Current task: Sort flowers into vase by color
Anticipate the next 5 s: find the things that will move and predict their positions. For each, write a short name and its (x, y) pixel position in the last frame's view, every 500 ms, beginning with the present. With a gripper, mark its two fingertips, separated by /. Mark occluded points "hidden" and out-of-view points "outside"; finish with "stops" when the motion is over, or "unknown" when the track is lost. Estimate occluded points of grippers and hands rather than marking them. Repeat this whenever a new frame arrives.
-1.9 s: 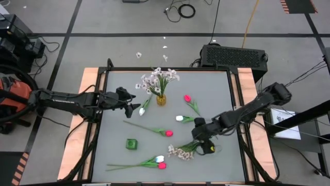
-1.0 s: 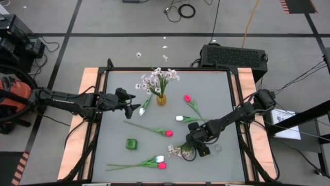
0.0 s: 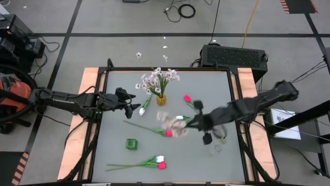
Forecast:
pale pink flower bunch: (178, 124) (201, 86) (182, 79) (176, 80) (172, 80) (169, 82) (174, 83) (178, 85) stops
robot's left gripper: (136, 96)/(141, 105) (136, 96)/(141, 104) (136, 97)/(140, 106) (135, 99)/(140, 108) (136, 99)/(140, 107) (136, 99)/(140, 107) (136, 99)/(140, 107) (136, 99)/(140, 107) (136, 99)/(140, 108) (138, 101)/(143, 110) (141, 101)/(147, 109)
robot's right gripper: (185, 126)/(185, 126) (190, 94)/(190, 94) (175, 87)/(175, 86) (170, 86)/(171, 86) (168, 87)/(168, 87) (166, 90)/(166, 90) (164, 95)/(166, 90) (167, 99)/(171, 92) (178, 103)/(181, 94) (196, 109)/(198, 102) (198, 108)/(200, 102)

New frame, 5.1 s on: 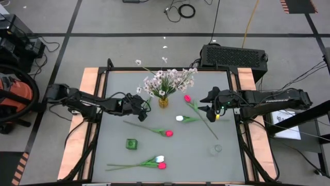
white tulip: (147, 102) (143, 101) (139, 99) (137, 99) (137, 99) (136, 98) (134, 98) (129, 104) (126, 118) (133, 128) (141, 127)
robot's left gripper: (141, 101)/(147, 109) (139, 98)/(146, 105) (132, 100)/(136, 106) (129, 99)/(133, 103) (134, 98)/(139, 103) (134, 99)/(140, 105) (135, 102)/(137, 104) (125, 103)/(126, 104) (124, 125)/(124, 125) (129, 129)/(129, 130) (142, 126)/(142, 127)
robot's right gripper: (198, 108)/(200, 102) (197, 107)/(199, 101) (197, 107)/(199, 101) (197, 107)/(199, 101) (197, 107)/(199, 102) (197, 107)/(199, 102) (197, 107)/(199, 102) (197, 107)/(199, 101) (195, 111)/(196, 104) (188, 127)/(187, 119) (163, 139)/(162, 130)

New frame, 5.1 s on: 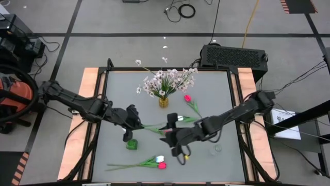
white tulip: (143, 127) (145, 130) (146, 130) (151, 131) (161, 132) (171, 125) (180, 118) (172, 116) (165, 114) (165, 115) (161, 117)
robot's left gripper: (144, 127)/(144, 128) (146, 132)/(146, 133) (147, 132)/(147, 133) (149, 126)/(149, 130) (149, 117)/(149, 125) (152, 116)/(152, 126) (166, 116)/(166, 127) (169, 114)/(170, 124) (170, 113)/(170, 123) (170, 115)/(170, 120) (167, 117)/(167, 118)
robot's right gripper: (160, 138)/(159, 129) (156, 134)/(156, 126) (156, 131)/(156, 129) (159, 131)/(159, 131) (170, 130)/(170, 130) (189, 135)/(189, 135) (185, 121)/(185, 120) (176, 118)/(176, 118) (172, 117)/(172, 117) (172, 118)/(172, 118) (173, 119)/(173, 115)

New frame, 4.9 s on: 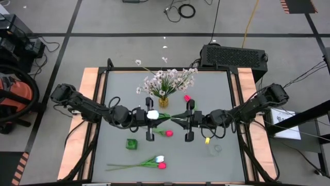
white tulip: (164, 117) (150, 119) (140, 123) (139, 122) (127, 128) (116, 131) (111, 130) (113, 131) (115, 132) (117, 136) (116, 141)
robot's left gripper: (169, 117)/(169, 118) (155, 120)/(155, 121) (146, 125)/(146, 126) (145, 123)/(145, 124) (138, 126)/(138, 127) (119, 131)/(119, 132) (115, 131)/(115, 132) (118, 132)/(117, 133) (119, 132)/(119, 133) (121, 135)/(121, 138) (120, 139)/(119, 147)
robot's right gripper: (171, 119)/(172, 116) (185, 120)/(185, 113) (191, 122)/(190, 115) (193, 125)/(193, 118) (193, 121)/(193, 115) (193, 121)/(193, 115) (193, 121)/(193, 115) (193, 121)/(193, 115) (192, 121)/(192, 115) (191, 125)/(192, 119) (193, 125)/(193, 119)

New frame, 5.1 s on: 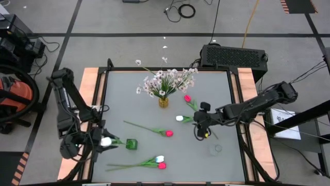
white tulip: (115, 142) (113, 139) (108, 142) (106, 148) (107, 153) stops
white tulip: (194, 119) (194, 119) (193, 120) (191, 122) (183, 123) (175, 126) (176, 125) (177, 123) (176, 123) (176, 123) (169, 120)
robot's left gripper: (119, 140)/(118, 148) (113, 138)/(111, 145) (110, 133)/(107, 141) (109, 106)/(108, 114) (107, 99)/(109, 106) (115, 103)/(118, 110) (138, 120)/(138, 129) (161, 120)/(160, 132) (175, 126)/(173, 138) (176, 128)/(175, 134) (171, 129)/(171, 129)
robot's right gripper: (193, 124)/(193, 118) (194, 122)/(195, 117) (194, 120)/(195, 118) (192, 121)/(192, 120) (182, 123)/(182, 123) (169, 128)/(169, 128) (171, 126)/(171, 126) (174, 126)/(174, 126) (173, 127)/(173, 127) (172, 125)/(172, 125) (171, 126)/(170, 122)

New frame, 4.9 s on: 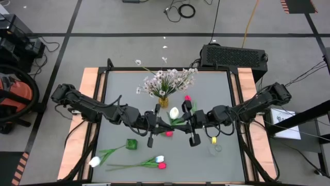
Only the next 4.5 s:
white tulip: (174, 120) (148, 120) (142, 120) (135, 120) (133, 121) (135, 124) stops
robot's left gripper: (174, 130)/(174, 130) (151, 127)/(151, 128) (141, 127)/(141, 127) (135, 128)/(135, 129) (135, 128)/(135, 128) (135, 130)/(135, 133) (129, 128)/(129, 135) (127, 126)/(126, 133) stops
robot's right gripper: (171, 125)/(170, 123) (175, 128)/(173, 120) (175, 131)/(174, 123) (175, 131)/(174, 124) (175, 131)/(174, 124) (175, 131)/(174, 123) (176, 132)/(175, 126) (168, 147)/(168, 141) (160, 159)/(159, 153) (160, 162)/(158, 154)

